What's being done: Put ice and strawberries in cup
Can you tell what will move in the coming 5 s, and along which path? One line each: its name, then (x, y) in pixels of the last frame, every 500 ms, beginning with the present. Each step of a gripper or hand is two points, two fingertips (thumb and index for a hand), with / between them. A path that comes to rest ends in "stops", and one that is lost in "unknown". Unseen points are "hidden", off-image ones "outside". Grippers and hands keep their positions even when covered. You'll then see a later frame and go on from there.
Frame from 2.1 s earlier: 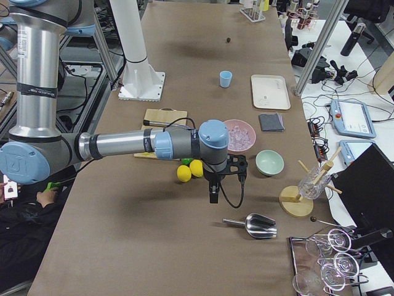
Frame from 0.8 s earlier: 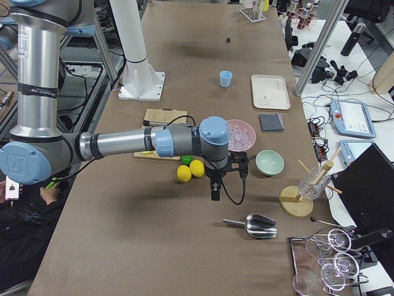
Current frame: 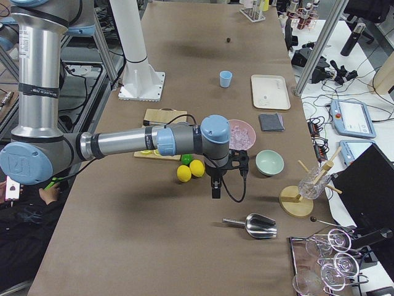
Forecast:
robot's right gripper: (216, 175)/(217, 196) (216, 175)/(216, 196) (217, 174)/(217, 195) (216, 175)/(216, 196) (215, 176)/(215, 197) (216, 174)/(217, 194) (215, 173)/(216, 193) (222, 162)/(224, 182) (235, 127)/(239, 143) (232, 115)/(235, 129) (232, 124)/(236, 136)

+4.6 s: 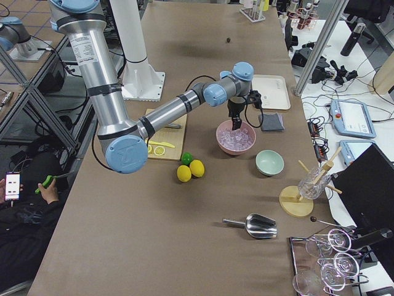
clear ice cube: (235, 142) (235, 142) (235, 142) (235, 142) (235, 142) (236, 141) (238, 139) (242, 120) (242, 101) (235, 91) (229, 81)
human hand on the right: (39, 184)/(55, 179) (37, 185)/(53, 179) (35, 187)/(50, 180) (32, 188)/(49, 180) (31, 189)/(49, 179) (34, 187)/(51, 178) (42, 183)/(55, 178) (44, 183)/(57, 178) (39, 183)/(51, 180) (25, 186)/(34, 185) (12, 188)/(18, 190)
robot's right gripper: (231, 117)/(234, 130) (233, 126)/(236, 137) (231, 129)/(234, 140) (229, 131)/(233, 142) (229, 133)/(233, 143) (230, 137)/(232, 142) (233, 137)/(234, 140) (242, 119)/(243, 123) (237, 86)/(238, 90) (226, 71)/(227, 75) (224, 70)/(224, 73)

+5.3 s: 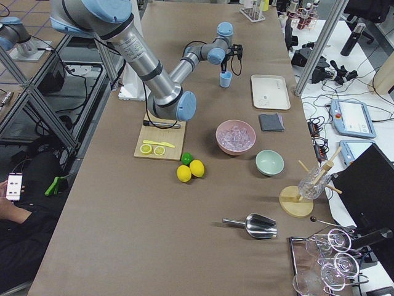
robot's right gripper: (223, 69)/(223, 73) (223, 69)/(224, 73) (225, 63)/(225, 74) (232, 70)/(232, 83) (239, 95)/(243, 108) (240, 116)/(245, 129) (238, 125)/(243, 139) (233, 127)/(237, 140) (232, 130)/(236, 143) (232, 133)/(236, 143) (233, 133)/(236, 143)

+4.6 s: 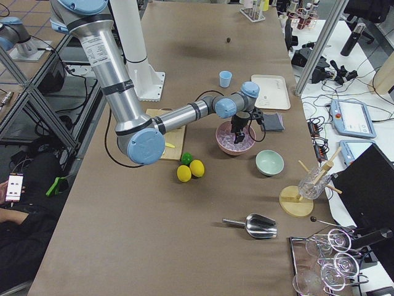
clear ice cube: (239, 143) (240, 138) (240, 133) (240, 125) (235, 107) (230, 89) (225, 72) hidden hidden hidden hidden
robot's right gripper: (232, 133)/(236, 143) (233, 134)/(235, 142) (235, 134)/(236, 138) (238, 118)/(239, 122) (231, 78)/(232, 82) (227, 66)/(227, 70) (225, 69)/(225, 72) (224, 71)/(225, 76) (226, 64)/(225, 75) (232, 75)/(232, 86) (233, 102)/(237, 115)

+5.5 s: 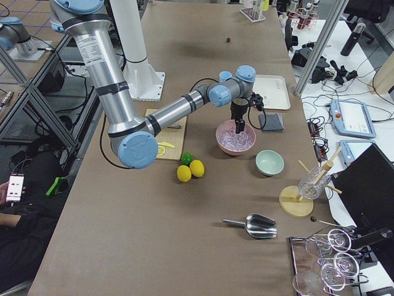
clear ice cube: (231, 140) (231, 140) (231, 140) (231, 140) (230, 139) (234, 127) (239, 112) (238, 98) (232, 86) (226, 75) hidden
robot's right gripper: (233, 120)/(237, 133) (229, 127)/(233, 140) (226, 129)/(229, 140) (225, 131)/(228, 142) (225, 133)/(228, 141) (229, 132)/(230, 137) (238, 115)/(239, 120) (236, 81)/(236, 86) (230, 68)/(230, 72) (225, 70)/(225, 74) (224, 69)/(223, 74)

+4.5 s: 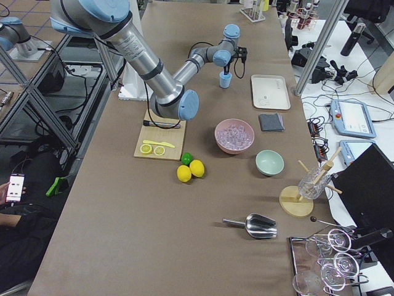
small dark red strawberry: hidden hidden hidden hidden (228, 40) (228, 40) (228, 40) (228, 40) (228, 40) (232, 37) (238, 30)
robot's left gripper: outside outside outside outside (229, 5)/(228, 9) (226, 19)/(225, 25) (229, 31)/(228, 36) (229, 34)/(229, 40) (228, 37)/(228, 41) (228, 36)/(228, 38) (241, 24)/(242, 26)
robot's right gripper: (225, 70)/(225, 74) (224, 69)/(223, 74) (228, 62)/(227, 74) (235, 66)/(234, 80) (242, 85)/(242, 100) (242, 95)/(242, 110) stops

